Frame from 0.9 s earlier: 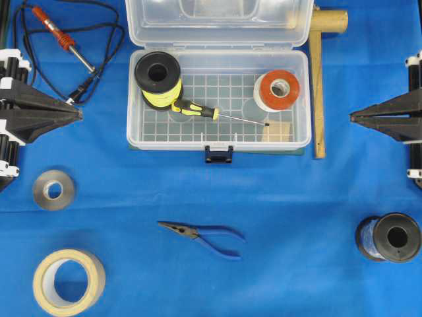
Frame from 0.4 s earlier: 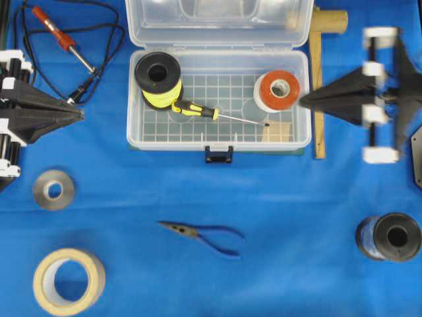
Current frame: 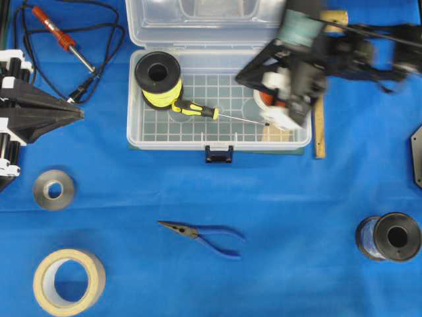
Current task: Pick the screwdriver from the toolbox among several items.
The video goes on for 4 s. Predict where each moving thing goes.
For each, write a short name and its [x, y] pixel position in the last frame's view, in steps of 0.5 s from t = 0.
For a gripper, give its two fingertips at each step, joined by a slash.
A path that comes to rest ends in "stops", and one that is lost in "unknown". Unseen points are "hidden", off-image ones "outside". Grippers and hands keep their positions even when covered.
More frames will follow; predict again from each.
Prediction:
yellow and black screwdriver: [218, 114] [218, 114] [218, 114] [223, 111] [230, 149] [221, 187] [206, 211] stops
robot's right gripper: [235, 84]/[240, 71] [200, 106]/[217, 82] [201, 123]/[217, 101] [208, 116]/[216, 105] [222, 123]/[231, 109] [198, 194]/[206, 180] [187, 215]/[195, 201] [191, 217]/[208, 185] [258, 178]/[272, 140]

